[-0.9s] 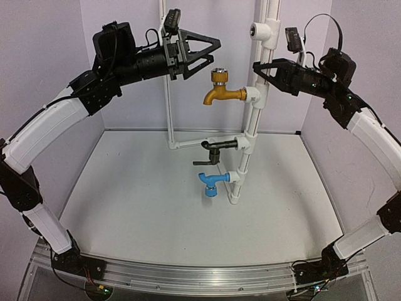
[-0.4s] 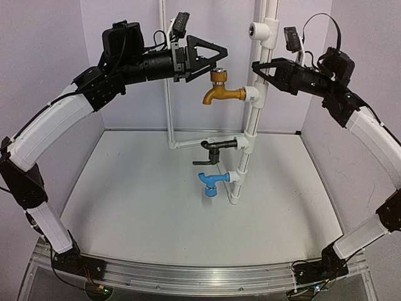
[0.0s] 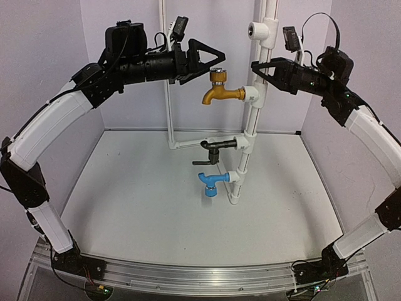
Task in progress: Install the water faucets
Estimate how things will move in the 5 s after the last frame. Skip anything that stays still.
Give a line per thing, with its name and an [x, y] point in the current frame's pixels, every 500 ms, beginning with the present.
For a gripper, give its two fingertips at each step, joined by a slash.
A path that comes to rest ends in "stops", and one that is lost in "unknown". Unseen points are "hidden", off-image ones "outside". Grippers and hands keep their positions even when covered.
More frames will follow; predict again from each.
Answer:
orange faucet: [221, 90] [222, 94] [222, 100] [222, 100] [222, 100] [222, 100] [222, 100] [222, 100] [222, 101] [223, 102] [226, 104]
left gripper: [225, 57]/[210, 68] [233, 72]/[220, 78] [240, 94]/[228, 91] [233, 108]/[220, 104] [226, 122]/[212, 117] [230, 121]/[214, 115] [231, 125]/[216, 111] [236, 111]/[219, 103] [237, 98]/[219, 106] [236, 101]/[220, 106] [234, 110]/[219, 102]

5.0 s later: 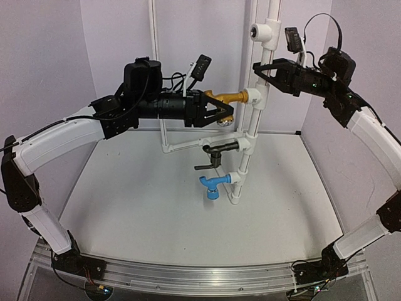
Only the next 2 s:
left gripper: [234, 110]/[219, 102] [222, 100]/[209, 93] [175, 78]/[155, 91] [142, 98]/[123, 118] [126, 112]/[108, 132]
right gripper: [254, 70]/[253, 66] [251, 73]/[254, 71] [254, 79]/[252, 83] [293, 80]/[297, 80] [307, 92]/[311, 100]

